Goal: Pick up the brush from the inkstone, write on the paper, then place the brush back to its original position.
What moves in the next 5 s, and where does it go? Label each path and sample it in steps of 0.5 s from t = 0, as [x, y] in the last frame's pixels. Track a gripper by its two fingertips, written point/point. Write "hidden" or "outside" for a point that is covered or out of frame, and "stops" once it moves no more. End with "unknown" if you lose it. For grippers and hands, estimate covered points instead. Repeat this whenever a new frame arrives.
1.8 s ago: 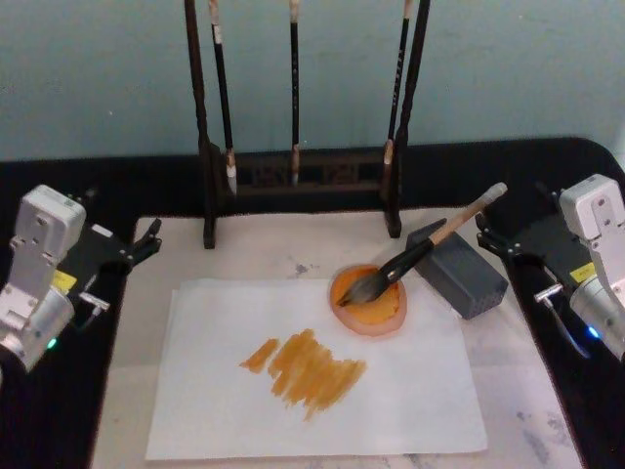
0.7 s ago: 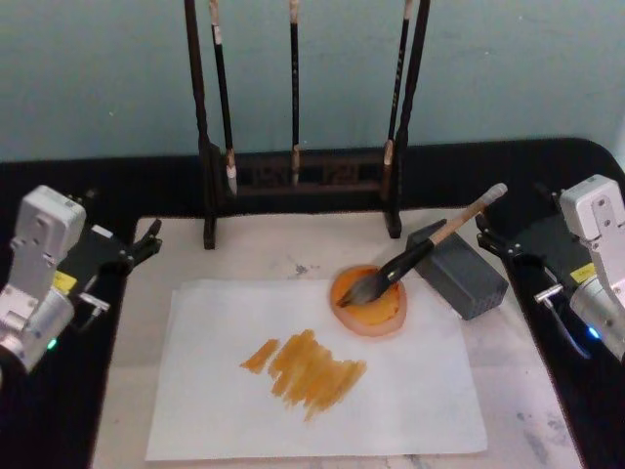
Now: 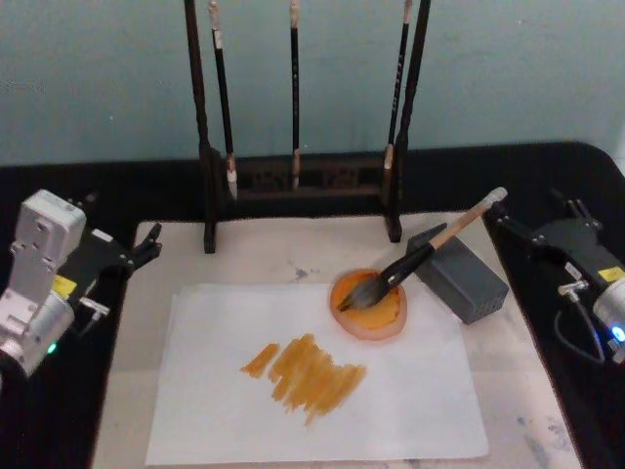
large calligraphy brush with wooden handle: [418, 250] [418, 250] [418, 250] [418, 250] [418, 250] [418, 250] [418, 249] [418, 250] [417, 251] [412, 243] [407, 236]
robot's right gripper: [494, 203]/[550, 186] [526, 201]/[551, 225] [509, 187]/[518, 222] [481, 179]/[491, 214] [474, 176]/[484, 210] [475, 179]/[483, 206] [479, 188]/[482, 200] [480, 192]/[482, 198] [481, 192]/[482, 198] [481, 192]/[482, 198] [474, 164]/[476, 170]

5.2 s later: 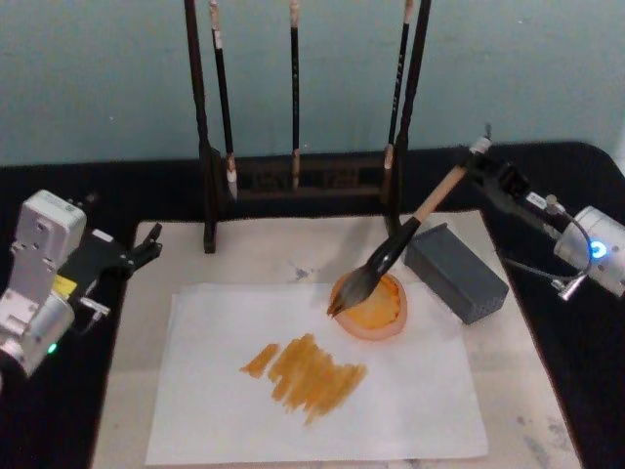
large calligraphy brush with wooden handle: [405, 233] [369, 246] [342, 246] [345, 237] [315, 253] [308, 270] [327, 269] [320, 267] [295, 277] [299, 289] [321, 271]
robot's right gripper: [457, 147]/[460, 152] [388, 149]/[394, 148] [330, 161]/[337, 155] [331, 158]/[338, 151] [314, 158]/[321, 151] [295, 189]/[302, 182] [323, 187]/[330, 181] [320, 177]/[327, 171] [288, 191]/[295, 184] [291, 204]/[297, 198] [320, 186]/[327, 181]

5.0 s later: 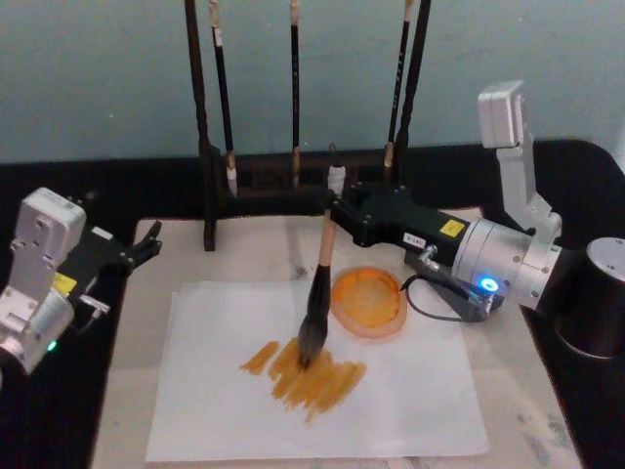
large calligraphy brush with wooden handle: [321, 271] [328, 263] [311, 248] [311, 245] [332, 221] [409, 204] [431, 217] [429, 228] [426, 236] [422, 245] [419, 245]
robot's right gripper: [320, 186]/[327, 181] [326, 178]/[332, 173] [321, 154]/[327, 149] [322, 151]/[328, 147] [356, 126]/[362, 123] [464, 116]/[469, 120] [494, 149]/[496, 154] [497, 169]/[499, 175] [494, 180]/[496, 186] [483, 180]/[486, 186] [479, 179]/[482, 185]

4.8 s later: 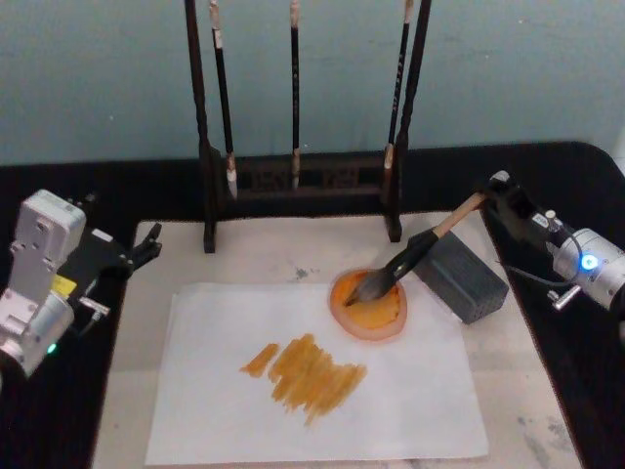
robot's right gripper: [481, 178]/[484, 184] [475, 180]/[477, 186] [475, 179]/[478, 186] [470, 170]/[480, 193] [468, 164]/[483, 199] [468, 164]/[483, 199] [468, 164]/[483, 199] [475, 172]/[488, 208] [483, 174]/[515, 197] [434, 207]/[489, 193] [430, 234]/[486, 210]

